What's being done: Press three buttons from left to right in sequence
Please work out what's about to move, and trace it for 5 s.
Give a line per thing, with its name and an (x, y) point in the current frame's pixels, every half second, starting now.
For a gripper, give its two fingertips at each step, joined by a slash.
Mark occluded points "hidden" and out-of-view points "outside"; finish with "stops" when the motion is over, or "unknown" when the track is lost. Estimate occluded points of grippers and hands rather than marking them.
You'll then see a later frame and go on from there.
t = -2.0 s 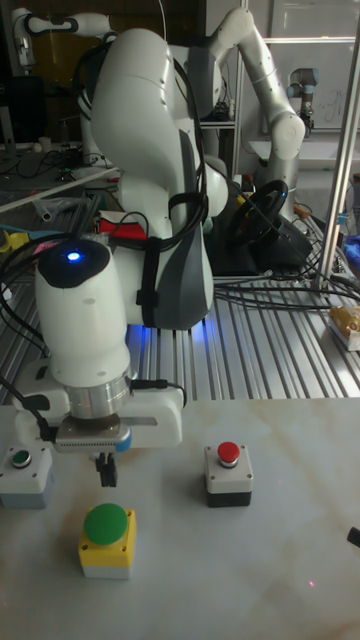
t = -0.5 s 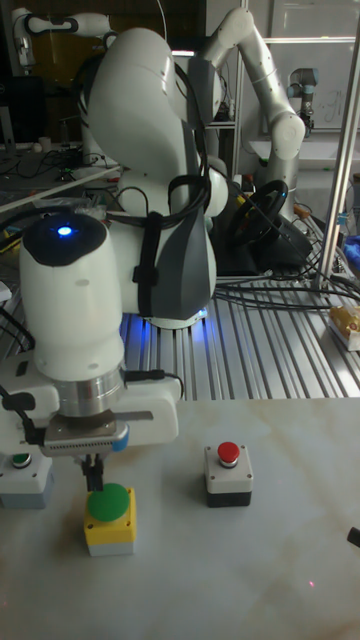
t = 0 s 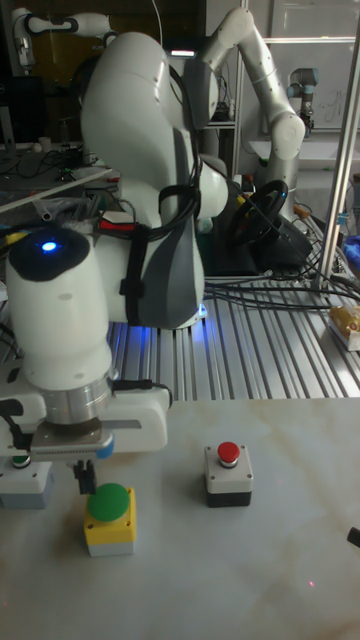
robot gripper: (84, 493)/(92, 493) (92, 487)/(99, 487) (97, 489)/(105, 489) (100, 494)/(107, 494) (101, 496)/(108, 496) (102, 498)/(108, 498) (103, 501)/(110, 501) (104, 504)/(111, 504) (106, 507)/(112, 507) (106, 508)/(112, 508) (113, 498)/(119, 498)

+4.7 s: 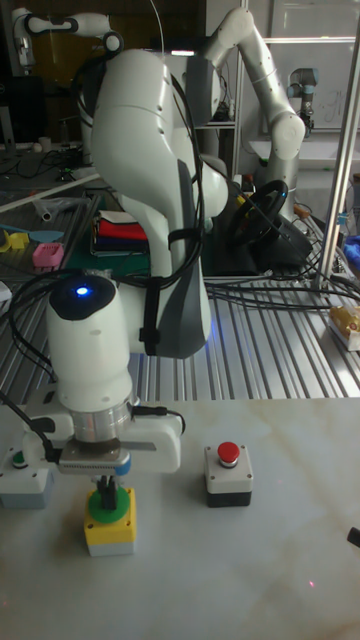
robot gripper: (106, 508)/(112, 508) (117, 491)/(124, 492) (129, 474)/(135, 475) (140, 460)/(147, 461) (151, 451)/(158, 452) (161, 446)/(168, 446) (170, 441)/(177, 441) (186, 441)/(192, 442) (194, 442)/(200, 443) (204, 443)/(210, 443) (214, 444)/(221, 444)

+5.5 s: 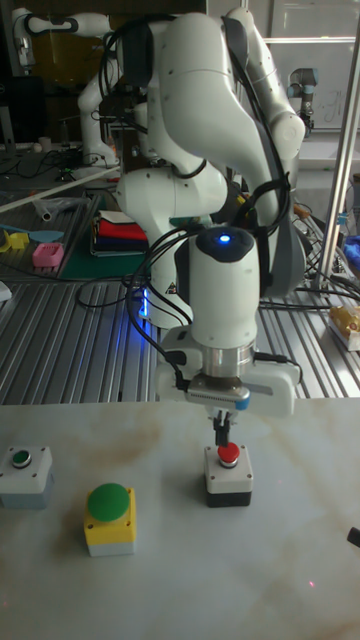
robot gripper: (219, 445)/(225, 446) (221, 445)/(227, 446) (222, 448)/(229, 448) (223, 452)/(229, 452) (223, 455)/(229, 455) (223, 456)/(229, 457) (211, 449)/(217, 450) (196, 439)/(203, 440) (182, 430)/(189, 430) (161, 428)/(168, 429) (147, 428)/(155, 429)

